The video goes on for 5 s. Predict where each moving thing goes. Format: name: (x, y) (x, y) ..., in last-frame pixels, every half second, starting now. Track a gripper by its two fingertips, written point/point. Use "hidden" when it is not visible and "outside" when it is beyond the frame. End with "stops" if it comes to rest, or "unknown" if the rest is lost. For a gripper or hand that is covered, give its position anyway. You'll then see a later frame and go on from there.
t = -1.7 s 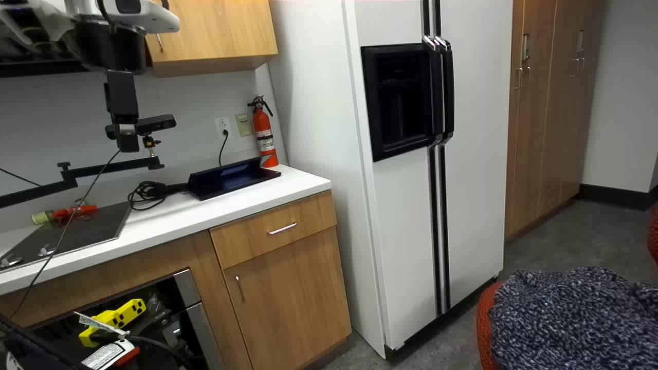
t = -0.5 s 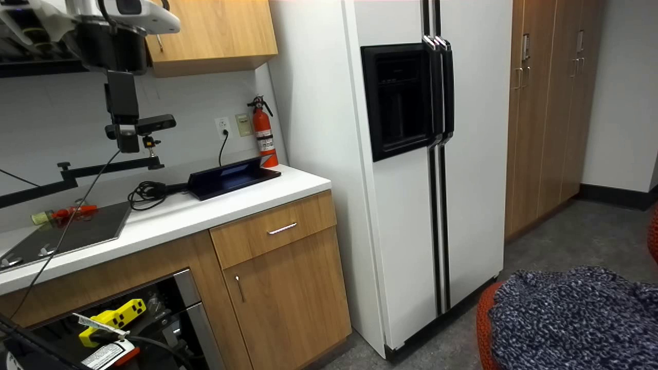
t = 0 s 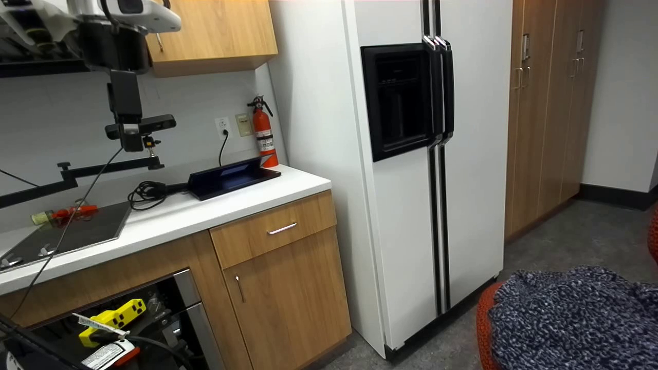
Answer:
gripper: (134, 149)/(131, 146) (141, 147)/(136, 145) (141, 148)/(136, 145) (169, 97)/(160, 102) (185, 81)/(175, 88) (211, 109)/(198, 112) (245, 156)/(229, 153) (254, 168)/(237, 164) (269, 187)/(250, 181) (290, 205)/(271, 192) (293, 209)/(274, 193)

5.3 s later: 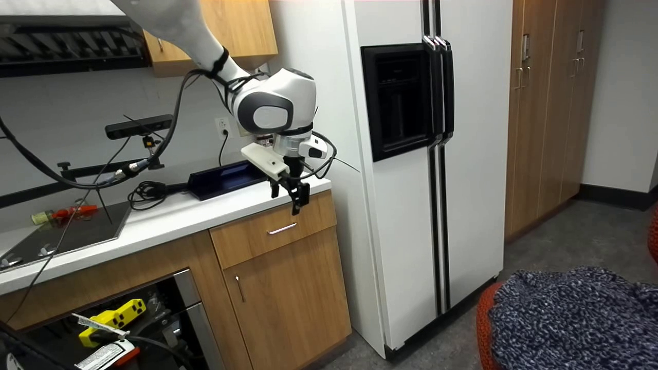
gripper: (295, 214)/(276, 198) (302, 230)/(284, 214) (299, 233)/(283, 217) (298, 238)/(281, 221) (294, 243)/(278, 226) (301, 237)/(286, 221) (302, 241)/(287, 225) (304, 244)/(289, 228) (314, 246)/(297, 231) (319, 241)/(301, 227) (315, 211)/(296, 199)

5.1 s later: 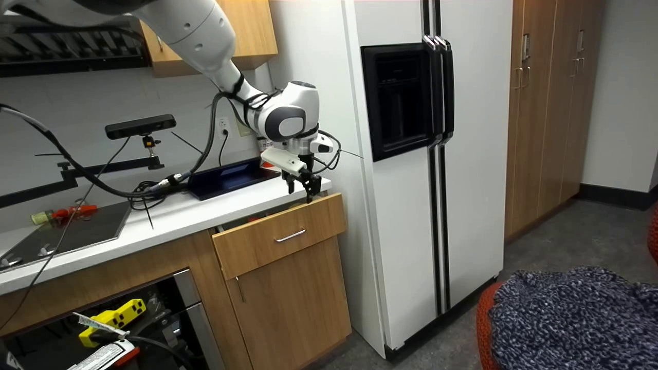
wooden drawer with metal handle: (280, 233) (280, 233) (281, 234) (281, 235) (287, 242) (295, 249) (298, 254) (303, 259) (308, 265) (314, 272) (317, 275)
gripper: (310, 202)/(292, 193) (286, 196)/(280, 193) (278, 210)/(278, 210) (279, 212)/(279, 212) (290, 219)/(290, 219) (309, 226)/(309, 226) (309, 232)/(309, 232) (311, 241)/(311, 241) (324, 253)/(324, 253) (330, 260)/(330, 260) (327, 254)/(327, 254)

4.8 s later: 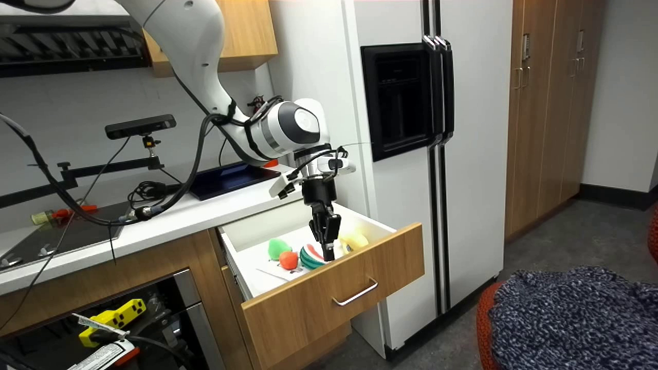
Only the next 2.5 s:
gripper: (330, 260)/(330, 260) (316, 230)/(316, 230) (297, 195)/(296, 195) (301, 184)/(289, 187) (306, 179)/(283, 183) (306, 180)/(283, 184)

